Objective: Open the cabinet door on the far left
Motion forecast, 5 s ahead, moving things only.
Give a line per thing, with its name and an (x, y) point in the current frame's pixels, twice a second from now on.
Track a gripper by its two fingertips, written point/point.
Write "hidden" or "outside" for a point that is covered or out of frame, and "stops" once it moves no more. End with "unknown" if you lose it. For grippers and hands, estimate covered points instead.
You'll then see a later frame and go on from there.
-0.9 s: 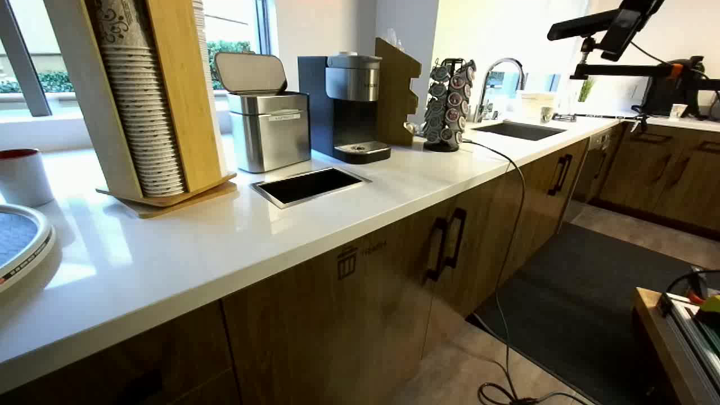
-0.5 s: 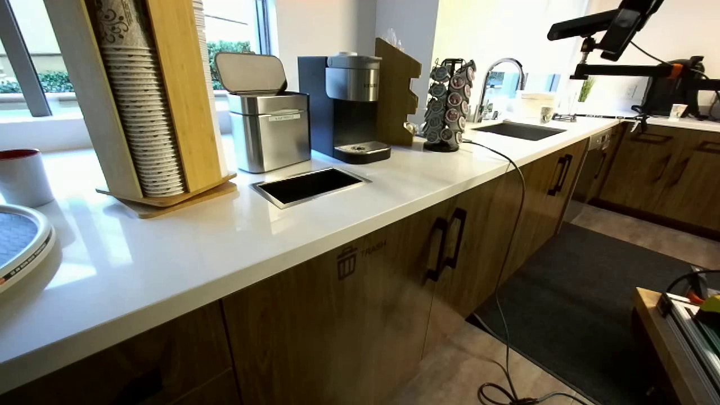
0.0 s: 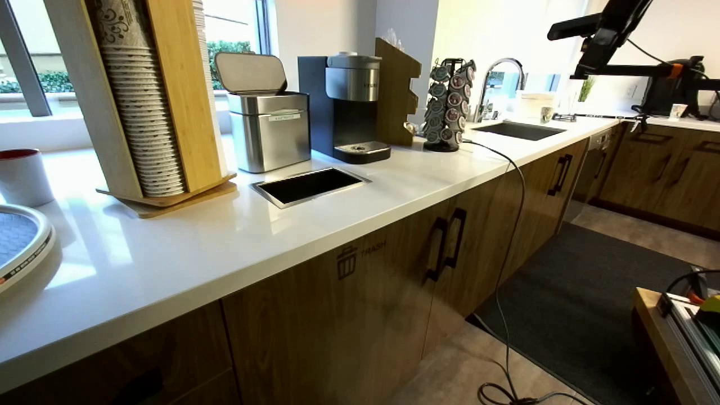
gripper: (589, 74)/(585, 69) (535, 130)/(526, 132) (504, 169)/(490, 178) (489, 183)/(472, 192) (487, 182)/(469, 191) (473, 191)/(456, 200) (463, 202)/(446, 211) (454, 212)/(440, 221) (447, 219)/(438, 224) (443, 223)/(441, 224) (461, 232)/(458, 233)

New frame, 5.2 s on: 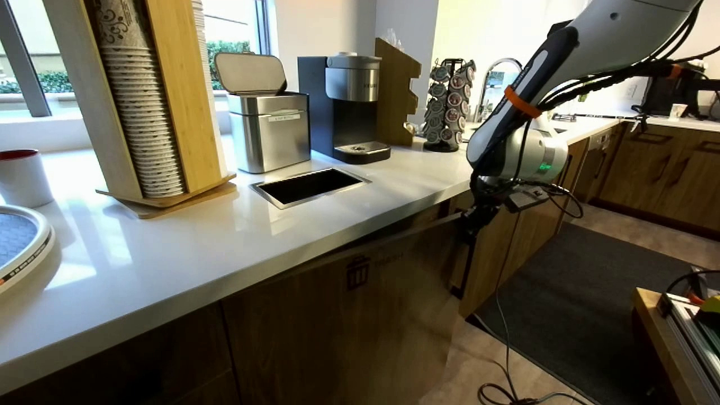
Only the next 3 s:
wooden cabinet door with trash label: (351, 325) (361, 330) (371, 335) (378, 339) stops
gripper: (472, 238)/(469, 239) (501, 258)/(498, 259) (540, 291)/(519, 291) (542, 296)/(499, 293) (534, 251)/(489, 247) (579, 177)/(538, 174) (567, 144)/(540, 145)

